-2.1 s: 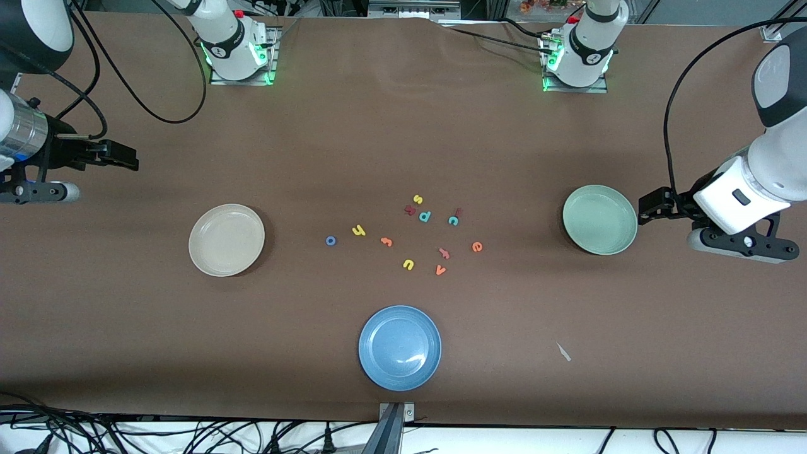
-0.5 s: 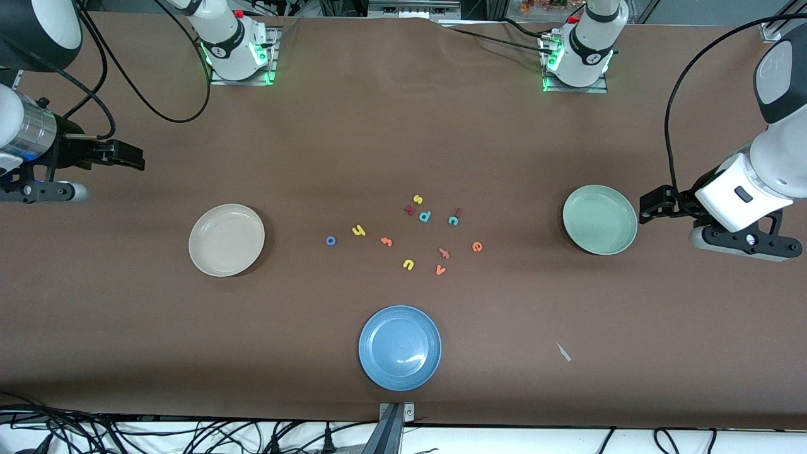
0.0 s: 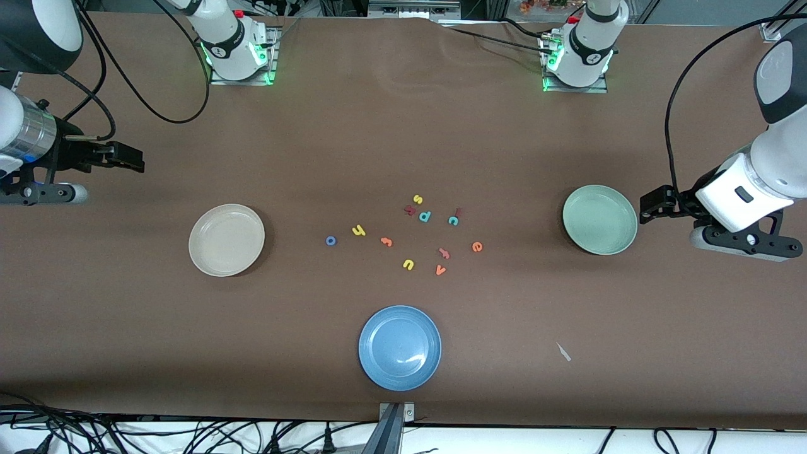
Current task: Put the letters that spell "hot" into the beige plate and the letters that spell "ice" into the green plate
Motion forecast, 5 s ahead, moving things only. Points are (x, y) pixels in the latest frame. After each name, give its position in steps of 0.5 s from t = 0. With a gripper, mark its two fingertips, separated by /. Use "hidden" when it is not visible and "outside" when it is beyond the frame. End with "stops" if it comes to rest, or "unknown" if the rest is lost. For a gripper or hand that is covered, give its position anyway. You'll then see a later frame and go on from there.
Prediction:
robot's left gripper: (643, 219)/(693, 227) (643, 219)/(693, 227) (642, 219)/(693, 227) (641, 218)/(691, 227) (640, 213)/(691, 223) (652, 215)/(701, 219) (647, 219)/(694, 222) (656, 220)/(703, 222) (640, 229)/(686, 232) (605, 219)/(649, 222) (539, 227)/(578, 222)

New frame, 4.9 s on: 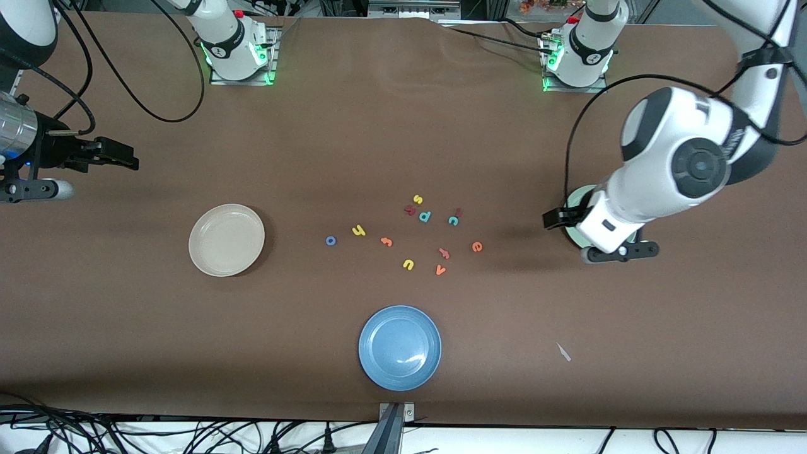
robot's left gripper: (547, 225)/(587, 221) (499, 238)/(533, 228) (480, 245)/(509, 233) (472, 248)/(501, 235) (468, 250)/(494, 239) (466, 246)/(487, 238) (467, 246)/(480, 241) (471, 249)/(482, 245) (473, 250)/(481, 247) (495, 243)/(503, 241) (565, 216)/(575, 216)
robot's right gripper: (90, 168)/(136, 166) (92, 168)/(137, 166) (91, 170)/(137, 167) (91, 170)/(136, 166) (83, 170)/(129, 166) (125, 191)/(169, 188) (194, 207)/(233, 207) (234, 229)/(271, 231) (253, 243)/(288, 245) (281, 244)/(314, 248) (307, 238)/(339, 244)

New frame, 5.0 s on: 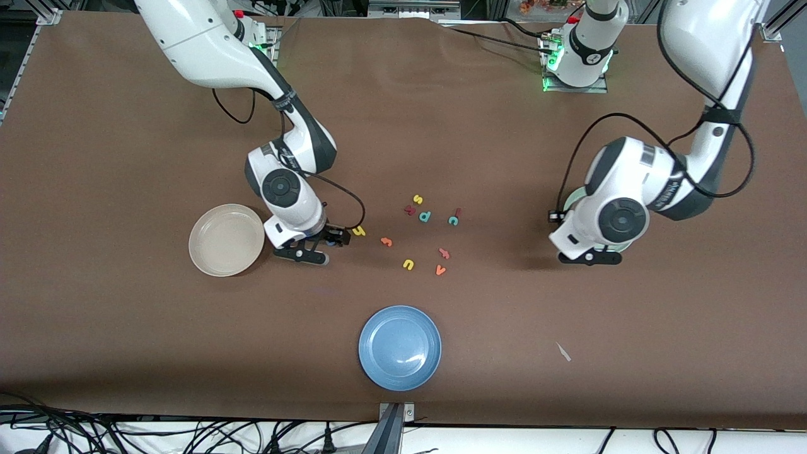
blue letter o: hidden (330, 241) hidden hidden hidden hidden (227, 247) stops
robot's left gripper: (566, 216)/(577, 216) (600, 211)/(609, 212) (590, 210)/(609, 213) (537, 207)/(571, 200) (468, 210)/(498, 200) (456, 212)/(478, 208) (452, 220)/(471, 216) (453, 220)/(471, 217) (453, 222)/(471, 219) (451, 219)/(470, 218) (454, 208)/(473, 209)
robot's right gripper: (308, 238)/(339, 244) (314, 238)/(344, 244) (321, 241)/(338, 244) (314, 243)/(324, 244) (231, 244)/(241, 244) (197, 238)/(216, 235) (222, 236)/(253, 235) (304, 224)/(334, 230) (329, 223)/(356, 233) (340, 220)/(365, 233) (339, 225)/(364, 239)

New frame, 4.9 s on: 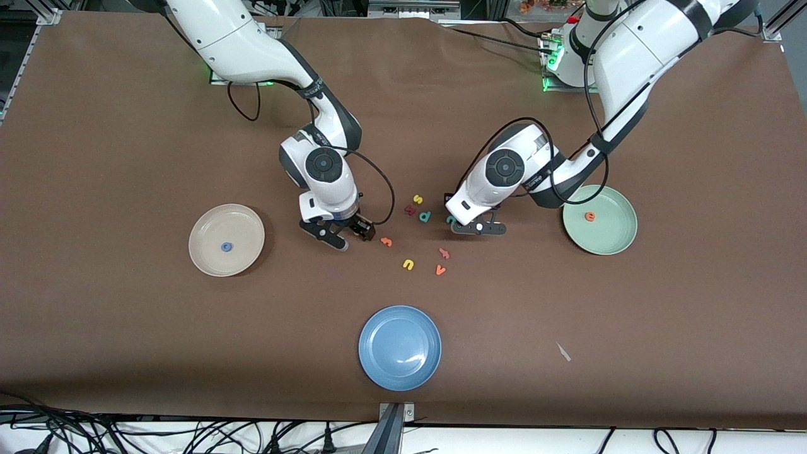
robot's left gripper: (455, 209)/(474, 210) (453, 206)/(471, 207) (450, 211)/(464, 212) (456, 211)/(458, 212) (499, 210)/(501, 210) (601, 214)/(604, 214) (615, 215)/(617, 216) (602, 216)/(618, 218) (537, 215)/(570, 207) (469, 237)/(493, 219) (451, 235)/(470, 216)
robot's right gripper: (340, 224)/(364, 238) (341, 227)/(365, 241) (348, 229)/(365, 240) (351, 232)/(363, 239) (325, 239)/(338, 245) (245, 234)/(260, 237) (219, 221)/(244, 226) (253, 221)/(279, 231) (318, 217)/(342, 230) (350, 222)/(370, 239) (370, 224)/(387, 244)

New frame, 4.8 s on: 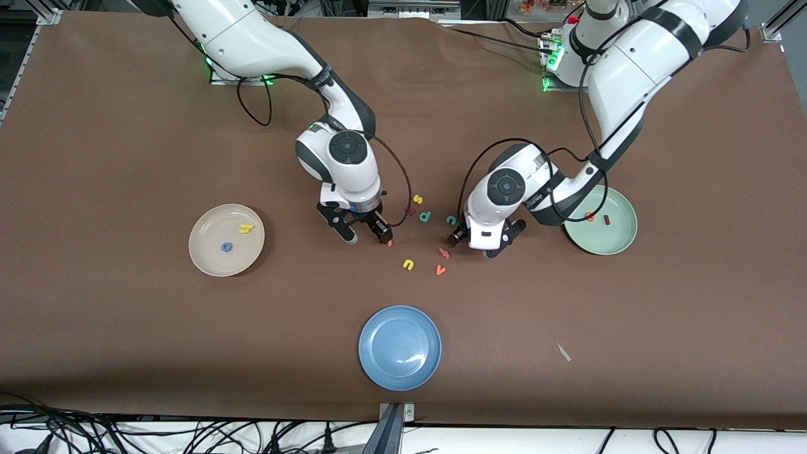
orange letter t: (387, 241) hidden hidden hidden hidden hidden hidden (421, 251) stops
robot's left gripper: (455, 238)/(476, 219) (447, 230)/(464, 213) (444, 224)/(454, 213) (447, 221)/(450, 217) (450, 220)/(451, 220) (452, 222)/(453, 221) (448, 227)/(458, 217) (446, 226)/(456, 217) (444, 235)/(453, 225) (446, 238)/(456, 226) (451, 238)/(456, 232)
robot's right gripper: (364, 222)/(382, 241) (371, 228)/(386, 248) (373, 234)/(388, 256) (375, 232)/(388, 254) (378, 237)/(386, 250) (379, 239)/(386, 249) (375, 245)/(377, 248) (353, 239)/(365, 254) (340, 233)/(359, 256) (355, 223)/(377, 245) (348, 227)/(377, 243)

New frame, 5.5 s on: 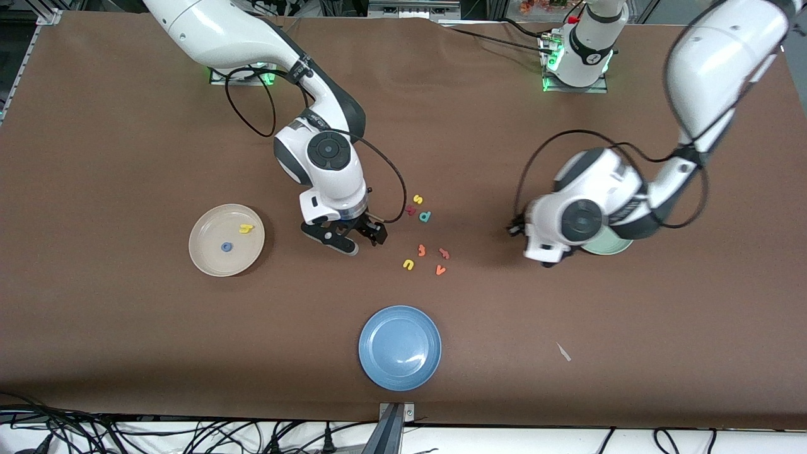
robot's left gripper: (521, 217)/(529, 211) (577, 208)/(585, 205) (578, 208)/(602, 201) (615, 219)/(649, 205) (683, 241)/(719, 230) (710, 245)/(757, 238) (709, 239)/(760, 233) (664, 238)/(717, 236) (652, 243)/(704, 242) (651, 246)/(701, 237) (676, 247)/(730, 248)
robot's right gripper: (343, 229)/(373, 243) (350, 226)/(381, 237) (370, 228)/(403, 238) (384, 231)/(416, 237) (406, 231)/(437, 233) (411, 238)/(441, 238) (407, 253)/(435, 252) (410, 250)/(435, 249) (414, 250)/(431, 249) stops

